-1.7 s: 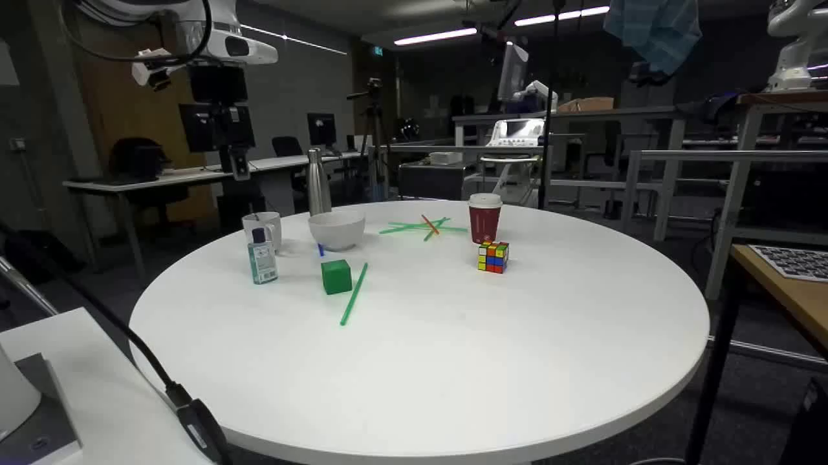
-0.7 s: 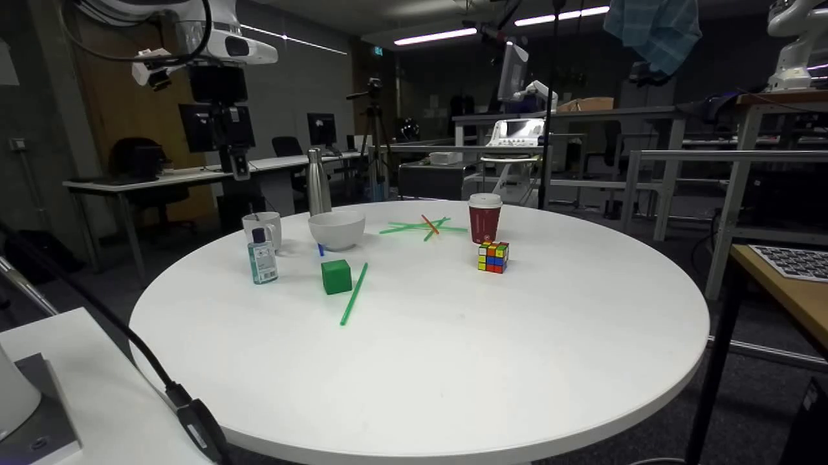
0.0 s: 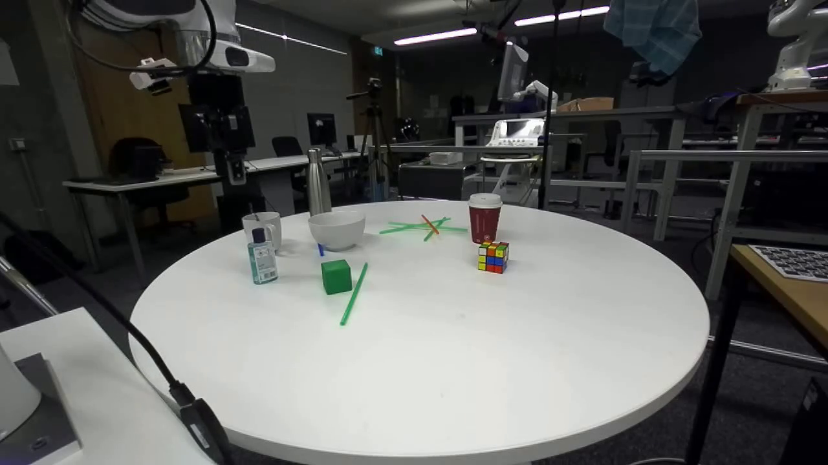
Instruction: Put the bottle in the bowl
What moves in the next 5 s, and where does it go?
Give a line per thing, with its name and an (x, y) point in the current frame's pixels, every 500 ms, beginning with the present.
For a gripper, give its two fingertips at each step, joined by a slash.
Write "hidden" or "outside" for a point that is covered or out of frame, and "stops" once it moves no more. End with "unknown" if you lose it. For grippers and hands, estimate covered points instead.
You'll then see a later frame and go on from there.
gripper: (241, 184)/(226, 176) (247, 191)/(228, 181) (251, 199)/(229, 189) (258, 209)/(235, 200) (268, 216)/(243, 207) (268, 225)/(244, 216) (267, 236)/(242, 226) (271, 240)/(245, 229) (271, 243)/(244, 232) stops

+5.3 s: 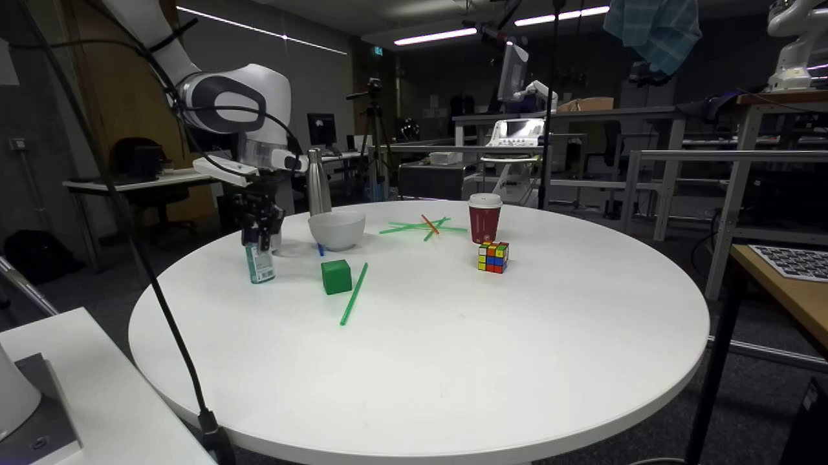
small teal sanitizer bottle: (259, 257) (258, 257) (260, 254) (266, 245) (279, 229) (288, 219) (297, 211) (303, 206) (309, 204) (315, 201) (317, 197)
gripper: (264, 251)/(249, 245) (262, 251)/(252, 246) (265, 246)/(254, 242) (269, 239)/(258, 235) (284, 223)/(273, 219) (291, 215)/(280, 212) (301, 205)/(290, 203) (309, 201)/(298, 199) (315, 198)/(304, 196) (317, 196)/(307, 194) (320, 192)/(309, 190)

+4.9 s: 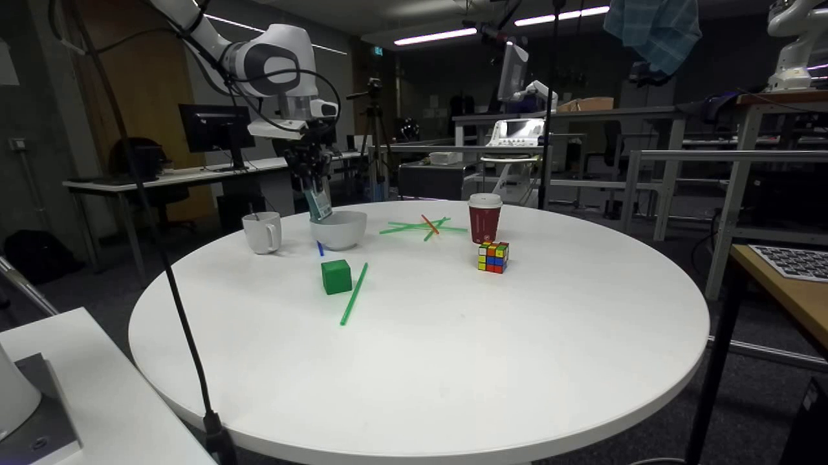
small teal sanitizer bottle: (317, 198) (318, 194) (320, 195) (326, 202) (331, 208) (334, 212) (333, 217) (333, 219) (337, 222) stops
gripper: (319, 192)/(309, 191) (320, 188)/(310, 187) (322, 190)/(311, 188) (328, 196)/(317, 195) (333, 201)/(323, 199) (335, 203)/(325, 201) (334, 208)/(324, 206) (334, 211)/(324, 209) (341, 209)/(318, 204) (343, 207)/(317, 202) (345, 197)/(319, 192)

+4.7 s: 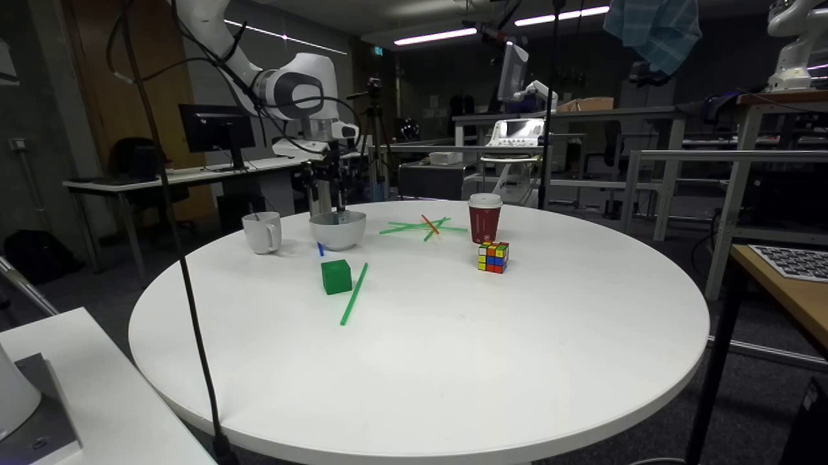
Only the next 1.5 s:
gripper: (344, 206)/(318, 201) (345, 189)/(319, 185) (340, 164)/(313, 161) (332, 154)/(305, 153)

